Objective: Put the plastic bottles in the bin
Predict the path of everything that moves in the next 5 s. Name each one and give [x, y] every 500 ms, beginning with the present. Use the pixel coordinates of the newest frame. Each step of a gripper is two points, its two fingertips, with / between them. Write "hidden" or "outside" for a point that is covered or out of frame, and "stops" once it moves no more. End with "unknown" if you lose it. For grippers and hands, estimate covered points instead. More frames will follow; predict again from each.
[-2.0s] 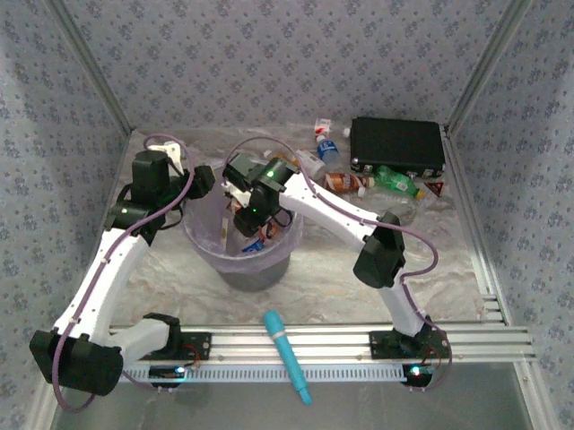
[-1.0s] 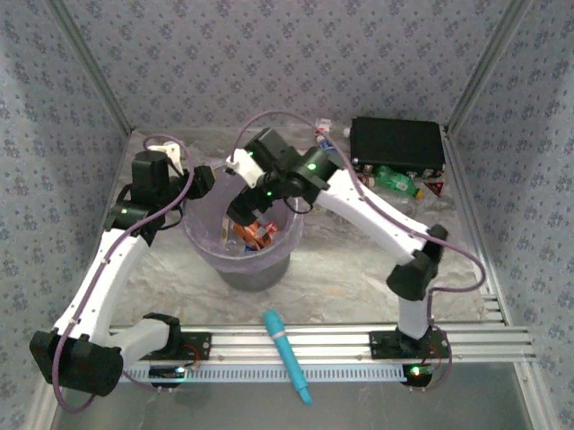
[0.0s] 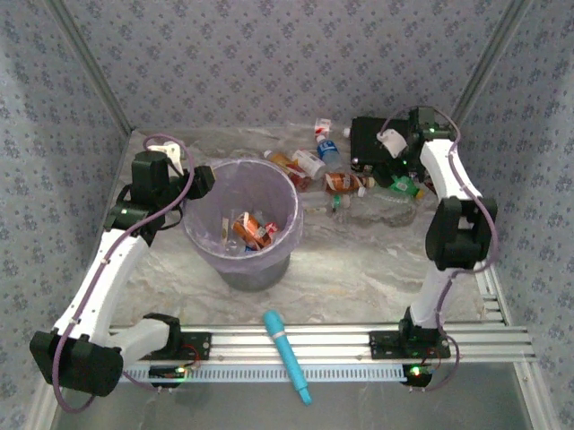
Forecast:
green bottle: [397, 182] [397, 184] [397, 185] [395, 186] [397, 173] [379, 162] [323, 179] [268, 196] [251, 207] [259, 213] [261, 213]
right gripper: [384, 185]/[376, 174] [387, 192]/[383, 178] [388, 197]/[387, 182] [387, 198]/[387, 182] [389, 186]/[389, 170] [372, 178]/[369, 161] [318, 197]/[313, 181] [264, 216]/[257, 201] [241, 225]/[232, 211] [238, 228]/[226, 214] [272, 223]/[264, 209]

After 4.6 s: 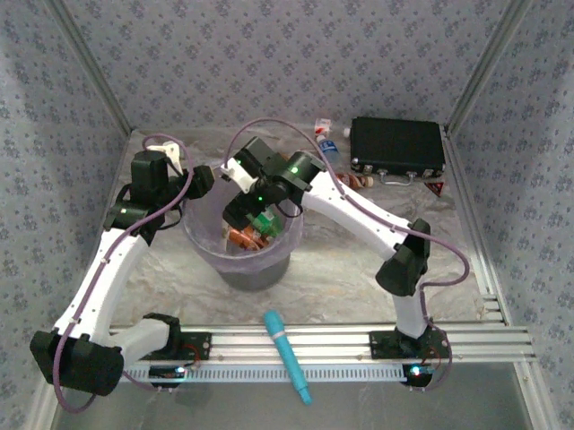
clear unlabelled bottle: [390, 211] [390, 211] [390, 211] [390, 211] [389, 211] [388, 203] [327, 158] [264, 184] [241, 222] [237, 238] [235, 245]
right gripper: [238, 228]/[225, 215] [280, 222]/[273, 208] [322, 215]/[322, 200] [343, 213]/[346, 198] [350, 215]/[354, 198] [357, 208]/[361, 190] [313, 173]/[312, 153] [261, 201]/[253, 184] [237, 240]/[230, 224] [231, 253]/[223, 238] [236, 243]/[224, 229]

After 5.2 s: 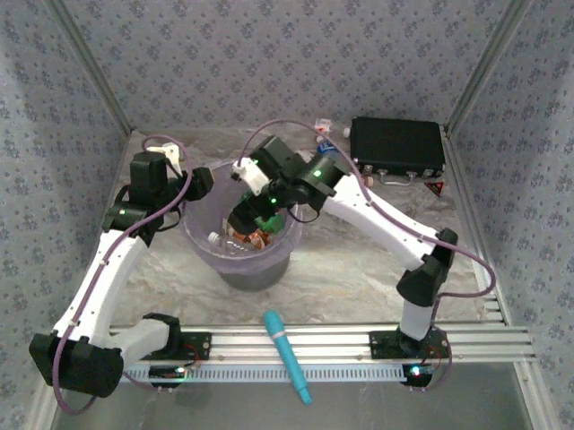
clear bottle with green neck band: hidden [325, 202] [325, 202] [325, 202] [325, 204] [325, 204] [329, 197] [307, 185] [278, 172] [257, 176] [254, 198]
right gripper: [242, 234]/[230, 220] [287, 202]/[274, 185] [339, 214]/[326, 204] [331, 219]/[320, 213] [325, 225]/[315, 219] [324, 221]/[315, 215] [327, 212]/[317, 207] [304, 203]/[293, 195] [274, 194]/[263, 182] [253, 199]/[241, 184] [246, 217]/[236, 202]

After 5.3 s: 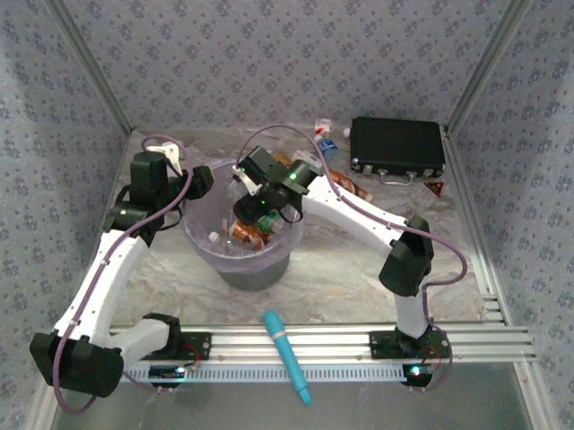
clear bottle with green neck band: [255, 205] [257, 212] [257, 215] stops
brown bottle with cream cap: [347, 187] hidden hidden [347, 187] [347, 187] [347, 187] [346, 188] [346, 171] [317, 149] [271, 160] [258, 186]
right gripper: [246, 223]/[236, 209] [244, 224]/[231, 210] [278, 204]/[263, 189] [317, 187]/[306, 173] [333, 197]/[325, 184] [338, 200]/[333, 188] [338, 198]/[334, 185] [340, 182]/[336, 169] [314, 166]/[306, 151] [270, 179]/[259, 165] [253, 202]/[243, 190]

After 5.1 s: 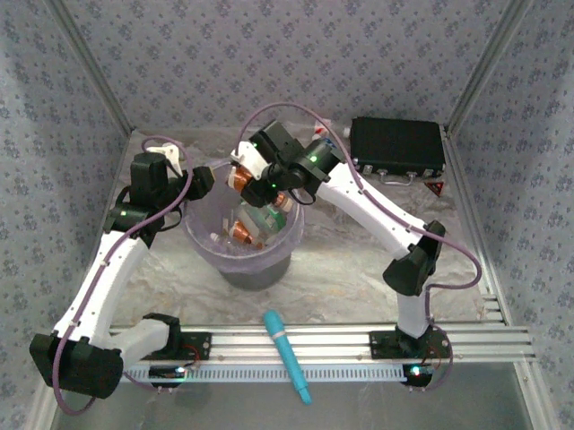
clear bottle with green neck band: [257, 218] [252, 223] [251, 228] stops
brown bottle with cream cap: [259, 190] [260, 194] [253, 202] [251, 210] stops
blue-label water bottle: [328, 152] [328, 152] [328, 152] [328, 152] [328, 152] [328, 152] [328, 152] [329, 149] [330, 133] [326, 117] [284, 125]
right gripper: [254, 206]/[244, 193] [249, 213]/[237, 200] [254, 204]/[239, 191] [247, 208]/[232, 196] [298, 150]/[285, 135] [320, 155]/[317, 141] [317, 157]/[315, 142] [318, 158]/[317, 143] [322, 144]/[320, 129] [319, 135]/[316, 117] [288, 155]/[277, 137]

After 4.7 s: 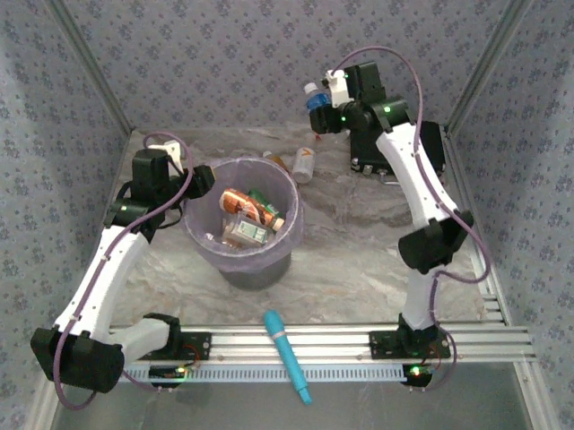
brown bottle with cream cap: [251, 209] [251, 209] [249, 211] [241, 214] stops
blue-label water bottle: [323, 110] [274, 145] [254, 190] [256, 199] stops
white-label bottle: [304, 165] [304, 165] hidden [304, 165] [304, 165] [304, 165] [304, 165] [304, 165] [306, 164] [313, 155] [319, 145]
right gripper: [317, 132]/[312, 113] [279, 174]/[268, 157] [259, 214]/[248, 199] [255, 220]/[244, 206] [251, 216]/[236, 201] [269, 179]/[260, 160] [288, 160]/[285, 140] [299, 157]/[301, 140] [291, 163]/[296, 147] [300, 158]/[304, 141] [308, 152]/[312, 135]

